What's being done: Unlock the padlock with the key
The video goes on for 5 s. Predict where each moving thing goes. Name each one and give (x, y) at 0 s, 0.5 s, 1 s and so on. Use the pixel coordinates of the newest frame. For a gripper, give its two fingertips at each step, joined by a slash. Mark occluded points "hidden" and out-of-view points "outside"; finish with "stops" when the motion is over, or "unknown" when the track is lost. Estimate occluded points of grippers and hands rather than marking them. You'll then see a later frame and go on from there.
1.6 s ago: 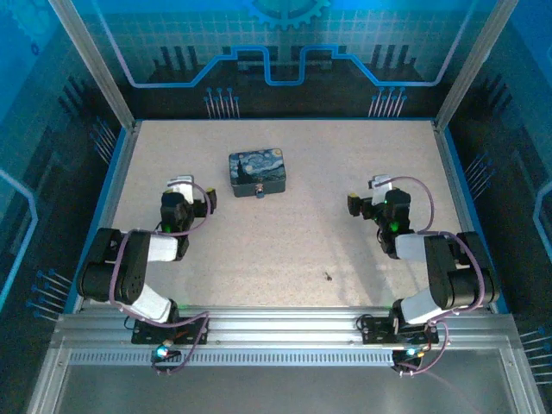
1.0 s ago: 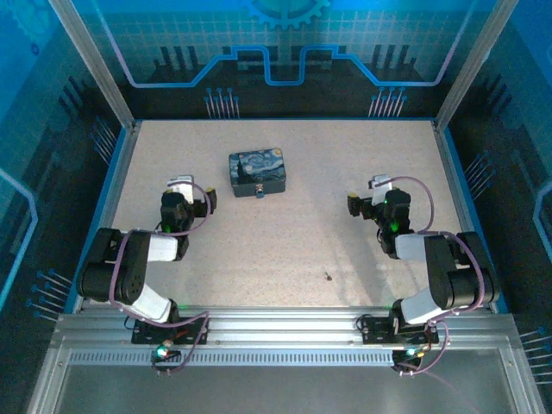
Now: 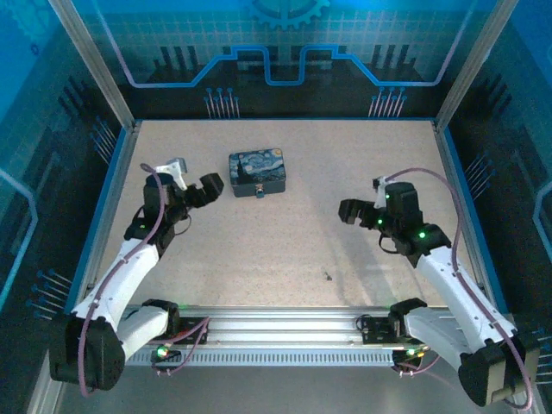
robot's left gripper: (194, 186)/(218, 177) (236, 209)/(257, 200) (238, 207)/(259, 198) (238, 207)/(259, 198) (238, 207)/(258, 198) (238, 207)/(258, 198) (237, 209)/(258, 199) (246, 213)/(262, 198) (270, 215)/(284, 202) (282, 217)/(295, 207) (283, 206)/(294, 198)
robot's right gripper: (344, 205)/(372, 209) (324, 253)/(346, 252) (324, 276)/(338, 274) (327, 281)/(335, 279) (327, 280)/(334, 278) (328, 279)/(330, 278) (330, 272)/(330, 272) (318, 242)/(318, 242) (305, 221)/(305, 221) (298, 223)/(298, 223) (306, 217)/(306, 217)

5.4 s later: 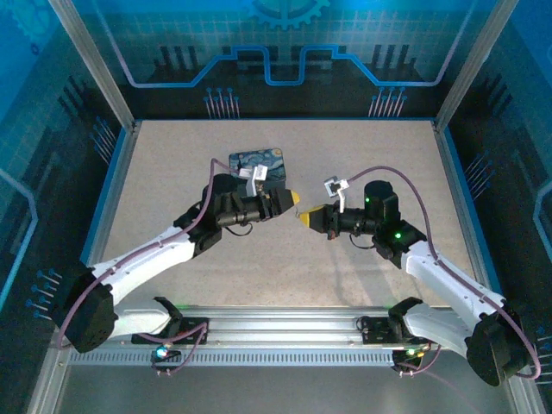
small metal key: (298, 213) (298, 212) (298, 210) (294, 206) (291, 203) (291, 203) (291, 203) (292, 203) (292, 204) (305, 217) (320, 229)
robot's left gripper: (289, 203)/(299, 199) (296, 205)/(302, 202) (299, 202)/(300, 202) (292, 196)/(292, 196) (291, 195)/(291, 195) (291, 193)/(292, 193) (291, 193)/(292, 193) (291, 193)/(291, 193) (289, 192)/(293, 193) (265, 175)/(291, 176) (273, 161)/(300, 165)
robot's right gripper: (302, 216)/(302, 216) (302, 215)/(302, 215) (303, 213)/(303, 213) (306, 212)/(310, 209) (301, 211)/(305, 208) (292, 208)/(296, 206) (290, 205)/(292, 204) (290, 204)/(291, 204) (294, 206)/(294, 206) (309, 221)/(309, 221) (322, 231)/(322, 231)

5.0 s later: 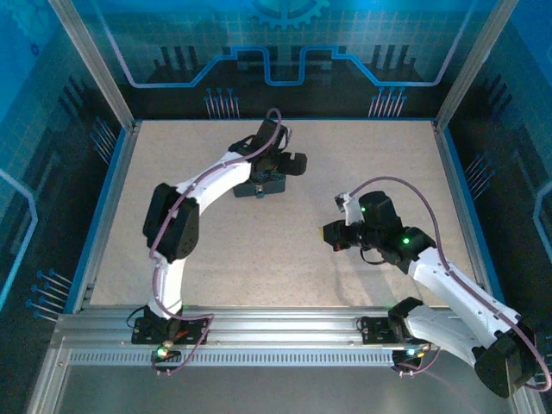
blue Starry Night tin box: (257, 173) (257, 173) (266, 180) (279, 191) (286, 197) (287, 197) stops
small blue padlock: (260, 192) (260, 192) (260, 199) (267, 209) (273, 213) (274, 213) (274, 213) (274, 213) hidden hidden hidden
small metal key: (320, 229) (328, 234) (340, 229) (349, 227) (345, 227) (334, 225) (313, 215) (297, 200) (293, 198) stops
robot's left gripper: (273, 161)/(300, 165) (276, 165)/(302, 169) (281, 176)/(307, 183) (294, 199)/(320, 208) (305, 200)/(331, 208) (265, 189)/(291, 194) (248, 215)/(268, 215) (258, 215)/(274, 215) (264, 213)/(278, 214) (268, 211)/(280, 213) (275, 211)/(285, 214)
robot's right gripper: (322, 231)/(322, 231) (329, 235)/(329, 235) (342, 230)/(342, 230) (351, 231)/(351, 231) (351, 232)/(351, 232) (339, 228)/(339, 228) (313, 217)/(313, 217) (298, 202)/(298, 202) stops

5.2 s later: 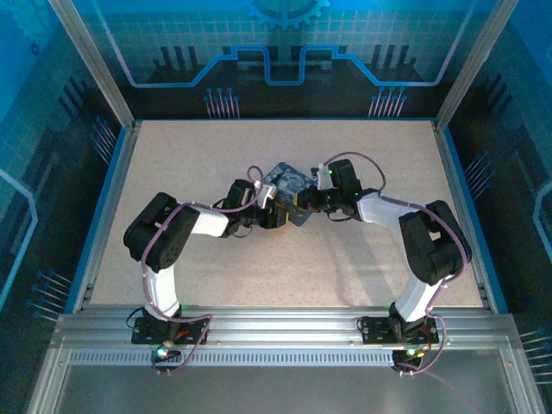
small metal key: (293, 198) (293, 198) (294, 198) (296, 208) (298, 225) (299, 229) (298, 229) (297, 227) stops
robot's left gripper: (279, 214)/(287, 217) (279, 213)/(287, 215) (280, 213)/(286, 214) (279, 212)/(285, 213) (282, 214)/(288, 214) (286, 219)/(292, 218) (289, 222)/(295, 220) stops
robot's right gripper: (295, 202)/(295, 202) (295, 202)/(295, 202) (295, 202)/(295, 202) (299, 207)/(299, 207) (300, 230)/(300, 230) (302, 232)/(302, 232) (301, 234)/(301, 234) (300, 233)/(300, 233) (300, 229)/(300, 229) (299, 227)/(299, 227) (301, 231)/(301, 231)

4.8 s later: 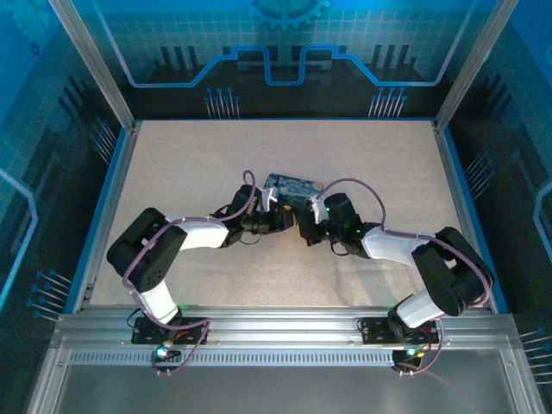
robot's left gripper: (290, 222)/(295, 221) (290, 222)/(295, 221) (290, 222)/(295, 221) (290, 222)/(295, 221) (290, 221)/(295, 219) (290, 220)/(295, 218) (291, 221)/(297, 218) (289, 224)/(300, 218) (279, 225)/(288, 218) (282, 228)/(289, 220) (288, 228)/(293, 221)

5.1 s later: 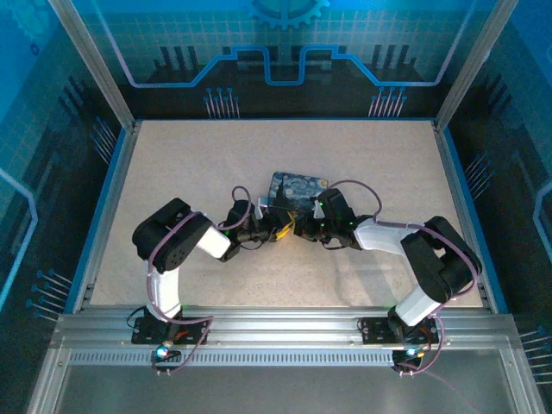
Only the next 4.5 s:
robot's right gripper: (294, 230)/(294, 230) (294, 230)/(296, 230) (302, 224)/(315, 225) (298, 234)/(317, 214) (306, 243)/(315, 215) (301, 240)/(305, 220) (299, 235)/(302, 222) (298, 232)/(300, 220) (297, 227)/(298, 222) (296, 223)/(296, 223)

